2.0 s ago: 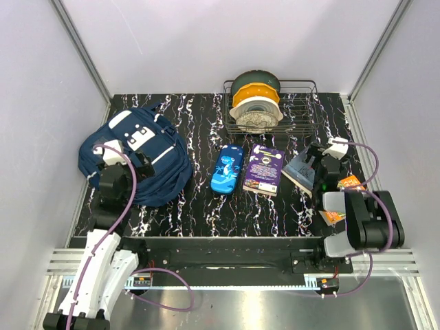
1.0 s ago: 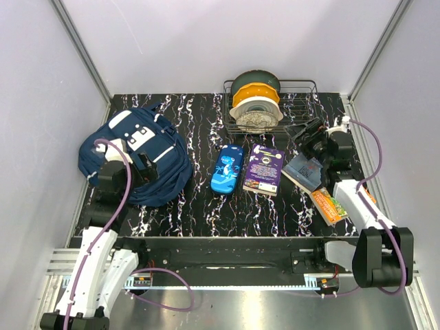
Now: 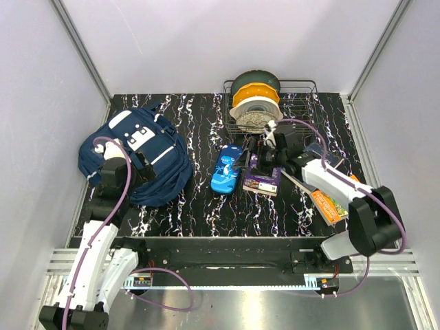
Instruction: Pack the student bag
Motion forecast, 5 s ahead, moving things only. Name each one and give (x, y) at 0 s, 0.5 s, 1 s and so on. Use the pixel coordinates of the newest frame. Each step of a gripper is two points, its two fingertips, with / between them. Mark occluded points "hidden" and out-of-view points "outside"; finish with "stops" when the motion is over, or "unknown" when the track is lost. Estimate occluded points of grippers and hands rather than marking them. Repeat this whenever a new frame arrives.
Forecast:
navy blue backpack: (137, 157) (137, 157) (137, 157) (137, 157) (138, 157) (144, 159) (160, 162) (165, 172) (168, 172) (171, 168) (175, 165)
left gripper: (154, 175)/(142, 155) (154, 175)/(142, 155) (154, 175)/(142, 155) (154, 175)/(141, 155) (155, 176)/(142, 155) (156, 176)/(143, 155) (158, 176)/(146, 154) (180, 172)/(168, 152) (181, 177)/(168, 160) (169, 189)/(155, 175) (159, 194)/(146, 181)
right gripper: (234, 166)/(246, 144) (210, 166)/(220, 143) (191, 162)/(202, 137) (183, 158)/(192, 134) (182, 157)/(190, 138) (190, 162)/(195, 153) (203, 166)/(206, 162) (206, 184)/(209, 179) (209, 184)/(212, 180) (213, 174)/(216, 170) (215, 171)/(218, 166)

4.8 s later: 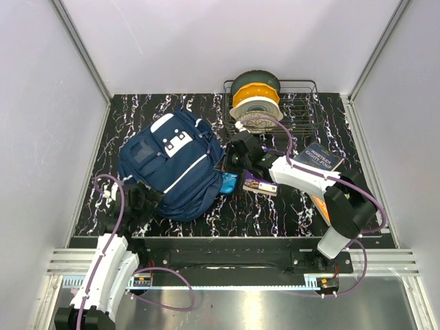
navy blue backpack: (172, 165) (180, 164) (179, 164) (179, 165) (179, 166) (178, 166) (179, 164) (188, 149) (197, 133) stops
left gripper: (162, 197)/(147, 184) (154, 189)/(143, 175) (145, 175)/(137, 164) (147, 165)/(130, 150) (154, 173)/(131, 158) (161, 184)/(134, 171) (167, 184)/(138, 170) (182, 178)/(153, 163) (197, 173)/(168, 157) (214, 174)/(192, 158) (220, 164)/(206, 148)
right gripper: (215, 168)/(218, 164) (215, 176)/(219, 171) (201, 195)/(206, 173) (224, 180)/(225, 154) (225, 160)/(229, 135) (216, 145)/(225, 121) (209, 142)/(219, 120) (211, 133)/(217, 117) (212, 124)/(215, 115) stops

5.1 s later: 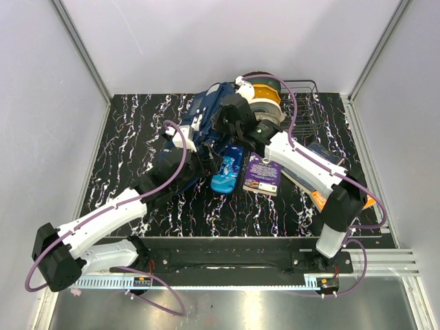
navy blue backpack: (200, 135) (203, 135) (204, 135) (204, 135) (204, 135) (204, 136) (204, 137) (204, 138) (203, 141) (179, 150) (166, 162)
left gripper: (221, 161)/(210, 145) (218, 157)/(209, 141) (224, 154)/(212, 138) (226, 151)/(213, 136) (222, 150)/(209, 136) (218, 150)/(207, 138) (214, 151)/(206, 142) (211, 152)/(205, 146) (200, 162)/(195, 158) (192, 174)/(188, 170) (196, 185)/(192, 181)
right gripper: (213, 125)/(215, 118) (215, 123)/(217, 116) (217, 124)/(219, 116) (217, 124)/(219, 116) (216, 124)/(218, 116) (215, 124)/(217, 117) (214, 126)/(216, 118) (213, 126)/(215, 120) (214, 124)/(217, 119) (197, 123)/(201, 114) (203, 130)/(211, 104)

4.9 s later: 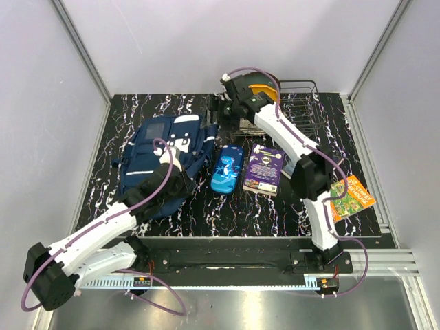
navy blue backpack: (166, 162) (166, 162) (169, 163) (172, 152) (174, 153) (176, 155) (177, 155) (184, 150) (188, 149) (192, 150) (192, 153)
left gripper: (195, 186)/(192, 181) (199, 183)/(196, 179) (202, 184)/(198, 180) (194, 185)/(190, 182) (189, 193)/(186, 189) (198, 191)/(195, 187) (202, 190)/(199, 186) (192, 190)/(189, 186) (177, 194)/(175, 190) (166, 188)/(161, 182) (172, 179)/(158, 163)
right gripper: (202, 126)/(208, 101) (211, 152)/(227, 126) (204, 162)/(214, 149) (203, 142)/(209, 136) (210, 143)/(221, 127) (209, 162)/(224, 140) (209, 174)/(214, 167) (220, 156)/(224, 152) (227, 152)/(230, 148) (229, 150)/(233, 146) (231, 152)/(234, 148)

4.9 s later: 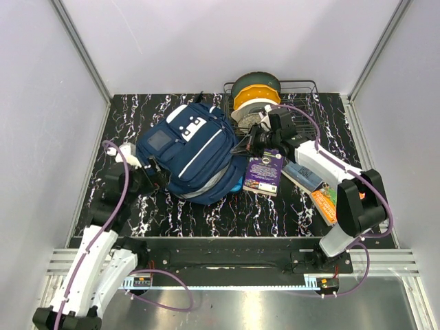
navy blue backpack: (192, 153) (191, 153) (189, 154) (183, 155) (177, 156) stops
left gripper: (170, 179)/(155, 162) (192, 180)/(182, 166) (215, 181)/(209, 170) (215, 183)/(213, 171) (200, 187)/(202, 168) (229, 177)/(227, 154) (264, 168)/(259, 146) (268, 160)/(261, 139) (265, 155)/(260, 136) (268, 154)/(266, 135) (269, 154)/(269, 135)
right gripper: (231, 152)/(234, 148) (228, 153)/(232, 149) (226, 154)/(229, 150) (229, 156)/(239, 146) (241, 159)/(260, 140) (266, 164)/(282, 145) (271, 168)/(286, 149) (275, 172)/(289, 155) (274, 174)/(288, 156) (270, 174)/(287, 156) (269, 175)/(285, 157)

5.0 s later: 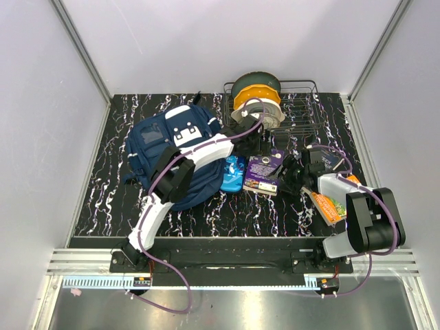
purple book: (263, 170) (263, 170) (262, 170) (262, 171) (263, 173) (262, 169) (263, 170) (266, 171) (267, 163) (257, 151) (241, 145)
left gripper: (269, 154)/(269, 135) (265, 155)/(265, 139) (260, 156)/(260, 143) (257, 157)/(257, 145) (258, 157)/(259, 144) (264, 164)/(262, 142) (263, 165)/(261, 144) (265, 165)/(262, 144) (258, 154)/(250, 133) (246, 141)/(232, 126) (242, 139)/(230, 133)
right gripper: (269, 175)/(285, 157) (266, 174)/(282, 167) (264, 173)/(279, 176) (263, 173)/(276, 182) (265, 179)/(276, 187) (271, 172)/(278, 177) (270, 174)/(278, 178) (272, 174)/(279, 178) (272, 169)/(280, 174) (263, 161)/(271, 166) (250, 156)/(258, 159)

